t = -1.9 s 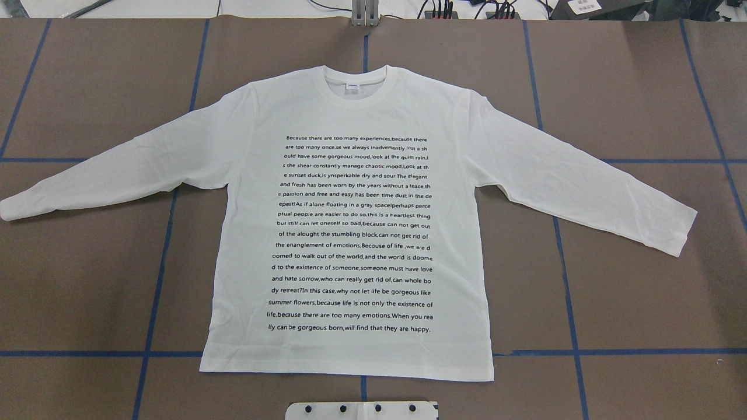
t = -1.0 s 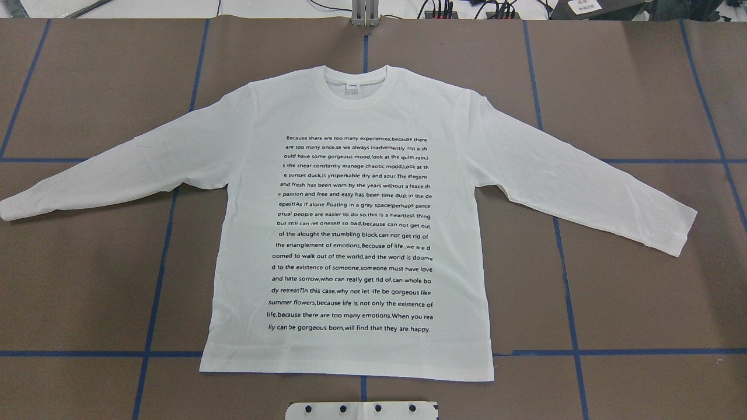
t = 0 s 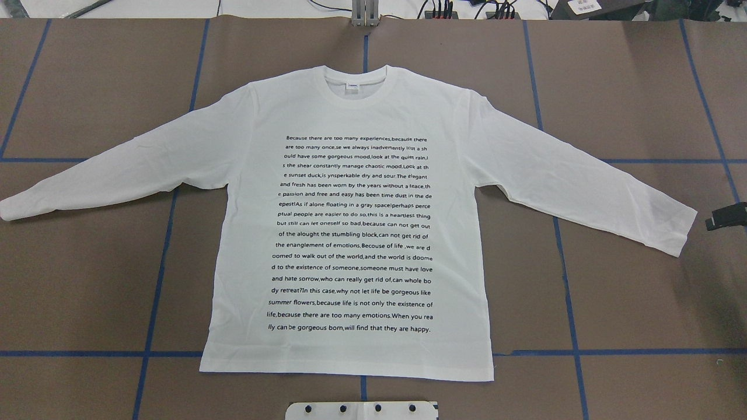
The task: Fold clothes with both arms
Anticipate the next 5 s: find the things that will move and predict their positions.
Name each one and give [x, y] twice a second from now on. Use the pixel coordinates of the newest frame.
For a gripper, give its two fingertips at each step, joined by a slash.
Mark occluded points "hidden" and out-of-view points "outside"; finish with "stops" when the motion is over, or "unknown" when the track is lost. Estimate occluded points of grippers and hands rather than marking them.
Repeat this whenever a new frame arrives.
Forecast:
white long-sleeve printed shirt: [351, 217] [351, 217] [351, 217] [351, 217] [351, 217] [351, 217] [349, 216] [338, 216] [329, 217] [326, 218] [323, 219]
robot's right gripper: [711, 224]/outside [676, 238]/[716, 236] [672, 237]/[710, 235] [670, 235]/[698, 233] [669, 231]/[684, 230] [668, 225]/[669, 225] [644, 198]/[646, 197] [539, 124]/[540, 124] [419, 123]/[420, 123] [349, 159]/[351, 159] [326, 148]/[327, 148]

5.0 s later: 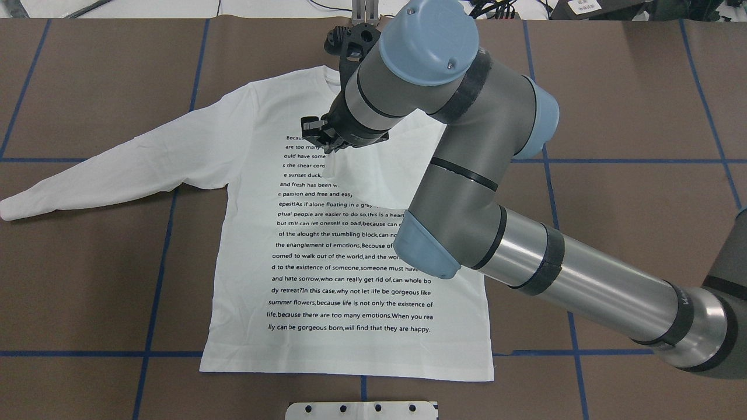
robot's right gripper: [326, 149]/[328, 149] [301, 108]/[303, 108] [311, 102]/[312, 102] [311, 120]/[312, 121] [281, 179]/[282, 179] [264, 196]/[267, 196] [235, 201]/[269, 200] [239, 200]/[285, 199] [252, 193]/[294, 192] [253, 173]/[297, 174] [306, 143]/[354, 146]

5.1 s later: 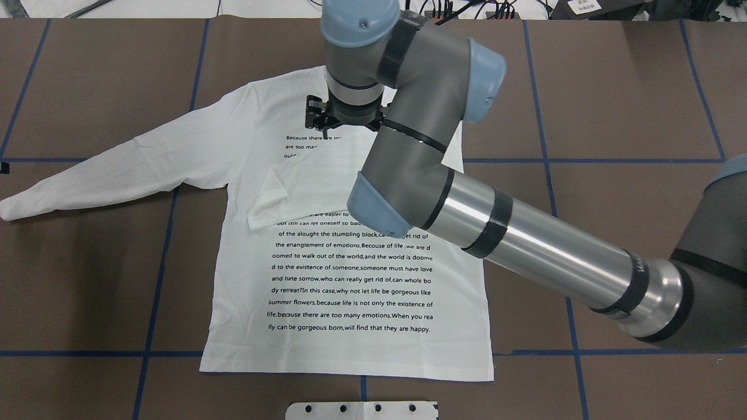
white long-sleeve printed shirt: [323, 219] [323, 219] [323, 219] [323, 219] [324, 219] [326, 219] [330, 219] [335, 218] [341, 220] [350, 226] [351, 227]
robot's left gripper: outside/[4, 170] outside/[21, 198] outside/[19, 210] outside/[23, 213] [8, 215]/[22, 212] [36, 201]/[38, 200] [80, 148]/[82, 148] [140, 74]/[142, 74] [234, 49]/[236, 48] [327, 77]/[329, 76] [366, 121]/[369, 121]
robot's right gripper: [328, 136]/[378, 139] [395, 132]/[446, 132] [400, 134]/[451, 133] [400, 133]/[452, 133] [401, 133]/[453, 133] [421, 141]/[472, 139] [479, 134]/[530, 131] [537, 125]/[587, 120] [601, 125]/[651, 119] [628, 133]/[678, 127] [630, 136]/[680, 130]

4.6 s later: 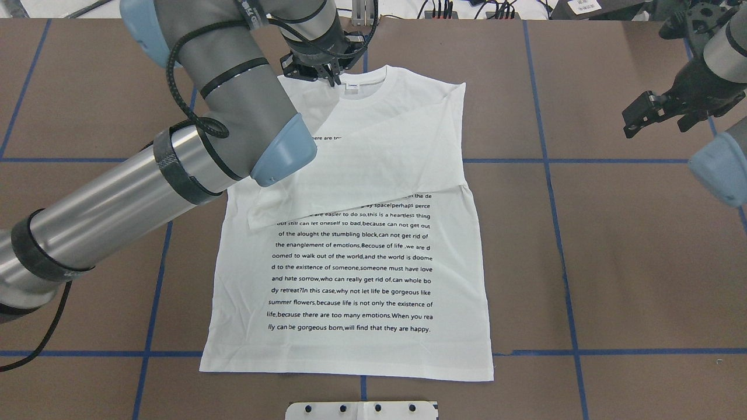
robot's left gripper: [333, 82]/[335, 81] [370, 127]/[372, 127] [396, 154]/[398, 153] [411, 166]/[413, 165] [437, 180]/[439, 180] [445, 191]/[457, 186] [425, 199]/[467, 184] [352, 218]/[400, 208] [282, 227]/[332, 223] [252, 234]/[301, 233] [250, 236]/[299, 235]
robot's right gripper: [628, 134]/[678, 128] [630, 136]/[680, 130] [629, 138]/[678, 132] [630, 139]/[678, 133] [631, 140]/[679, 134] [631, 140]/[679, 135] [626, 142]/[673, 137] [613, 168]/[662, 166] [544, 217]/[591, 221] [477, 299]/[523, 307] [458, 351]/[506, 359]

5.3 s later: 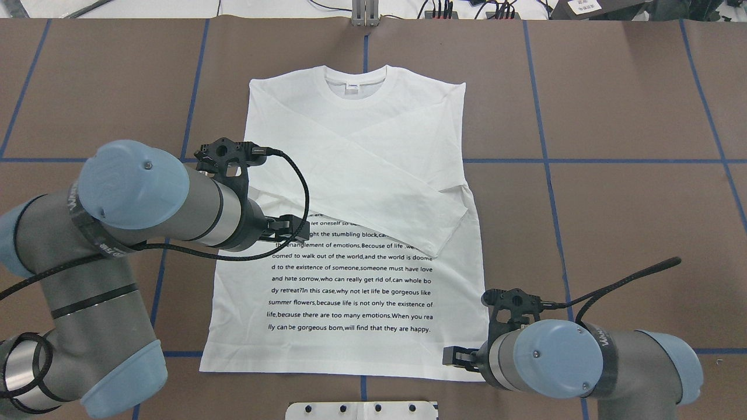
robot's left gripper: [251, 237]/[301, 237] [255, 238]/[304, 237] [255, 237]/[305, 237] [256, 237]/[306, 236] [256, 237]/[305, 236] [252, 238]/[302, 237] [215, 264]/[263, 260] [196, 331]/[241, 322] [198, 365]/[239, 355] [197, 367]/[234, 358] [199, 367]/[232, 359]
robot's right gripper: [456, 359]/[504, 367] [458, 363]/[503, 370] [466, 363]/[501, 369] [469, 365]/[502, 370] [474, 369]/[493, 372] [481, 367]/[483, 368] [473, 355]/[475, 355] [463, 348]/[465, 349] [460, 346]/[462, 346] stops

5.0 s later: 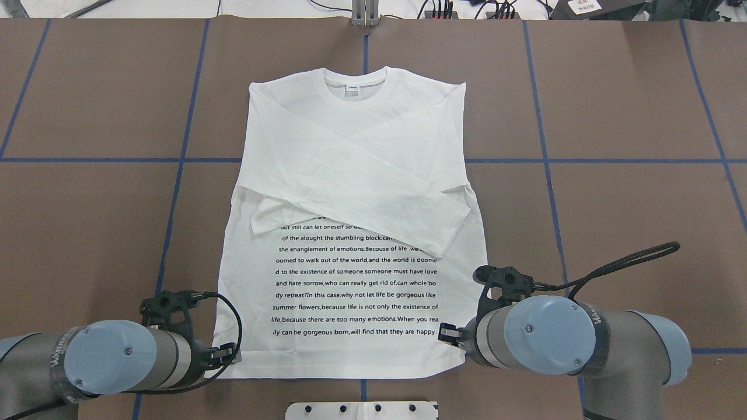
white long-sleeve printed shirt: [355, 231] [355, 231] [355, 231] [354, 230] [352, 232] [349, 242] [348, 256] [346, 270] [345, 260] [345, 237] [346, 212]
robot's left gripper: [199, 367]/[232, 359] [207, 366]/[229, 360] [216, 365]/[226, 362] [222, 364]/[224, 363] [214, 366]/[216, 366] [203, 382]/[205, 381] [203, 413]/[205, 412] outside [207, 387]/[209, 387] [205, 314]/[207, 314] [202, 257]/[204, 257]
robot's right gripper: [461, 342]/[463, 342] [462, 339]/[464, 340] [463, 338]/[465, 338] [464, 331]/[466, 332] [470, 321]/[472, 321] [494, 344]/[496, 345] [509, 383]/[511, 383] [512, 388]/[515, 389] [484, 334]/[486, 335] [485, 274]/[487, 275] [480, 226]/[482, 228]

